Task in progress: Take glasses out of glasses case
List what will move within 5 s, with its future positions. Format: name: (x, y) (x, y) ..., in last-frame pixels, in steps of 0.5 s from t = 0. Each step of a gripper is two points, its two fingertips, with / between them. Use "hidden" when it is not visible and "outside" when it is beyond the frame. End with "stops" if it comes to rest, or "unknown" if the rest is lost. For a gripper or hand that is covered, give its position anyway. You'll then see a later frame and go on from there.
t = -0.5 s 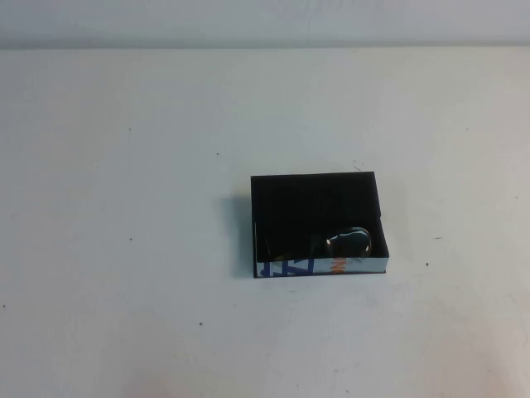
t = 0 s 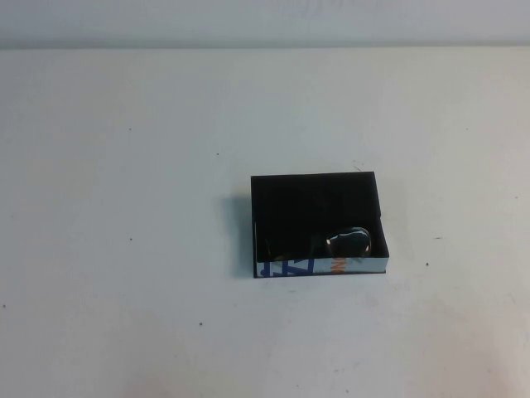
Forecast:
black-framed glasses: (319, 247) (319, 247) (319, 247) (319, 247) (319, 247) (320, 254) (321, 258) (321, 252) (320, 245) (347, 230) (462, 208)
open black glasses case: (319, 225) (319, 225) (319, 225) (319, 225) (319, 225) (320, 232) (321, 236) (320, 234) (319, 232) (318, 228) (316, 220)
black robot gripper: outside outside outside outside (446, 273)/(492, 299) (375, 259)/(411, 273) (330, 247)/(356, 254) (331, 245)/(352, 253) (332, 244)/(348, 251) (354, 228)/(366, 237) (445, 188)/(455, 202)

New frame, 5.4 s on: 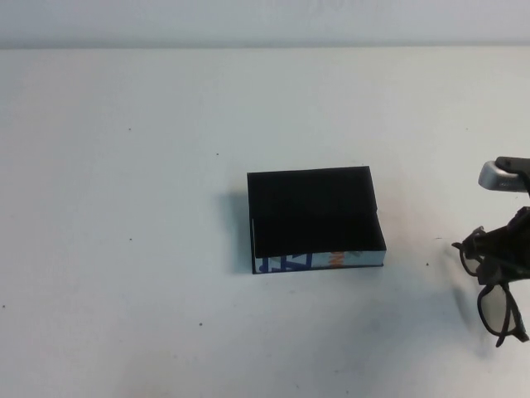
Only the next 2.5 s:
black robot gripper: (470, 252)/(484, 275) (483, 221)/(490, 242) outside outside outside outside

